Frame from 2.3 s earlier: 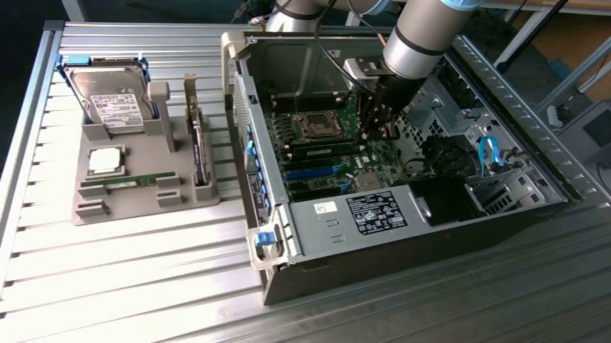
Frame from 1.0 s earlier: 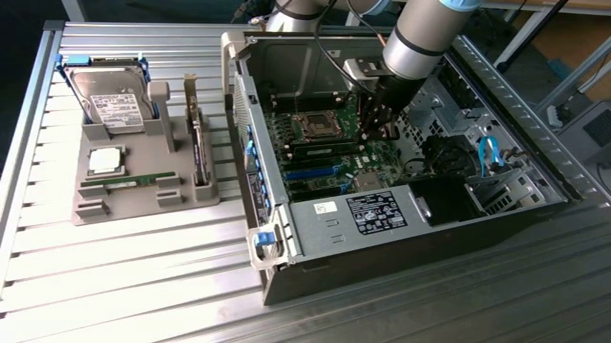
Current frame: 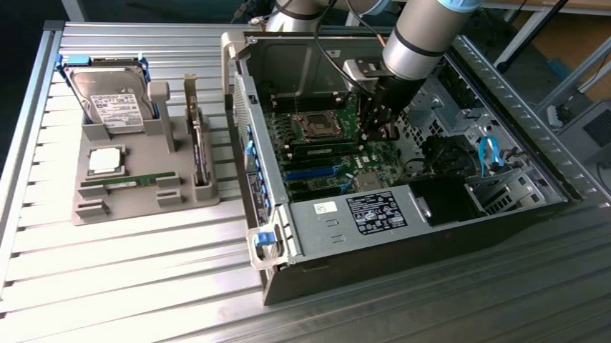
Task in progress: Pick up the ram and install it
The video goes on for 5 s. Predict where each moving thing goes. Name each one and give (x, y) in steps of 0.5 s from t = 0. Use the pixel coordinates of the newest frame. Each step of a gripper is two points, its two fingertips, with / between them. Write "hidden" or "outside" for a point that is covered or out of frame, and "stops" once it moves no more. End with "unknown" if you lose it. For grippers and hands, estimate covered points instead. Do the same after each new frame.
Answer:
gripper: (346, 149)/(347, 149) (346, 149)/(346, 149) (346, 149)/(346, 149) (348, 146)/(348, 146) (349, 144)/(349, 144) (349, 142)/(349, 142) (349, 142)/(349, 142) (341, 143)/(342, 143) (336, 143)/(336, 143) (328, 144)/(328, 144) (318, 145)/(318, 145)

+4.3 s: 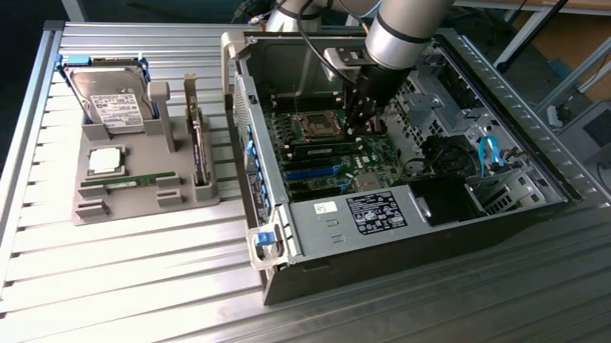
gripper: (332, 144)/(332, 144) (321, 145)/(321, 145) (314, 146)/(314, 146) (310, 146)/(310, 146) (309, 146)/(309, 146) stops

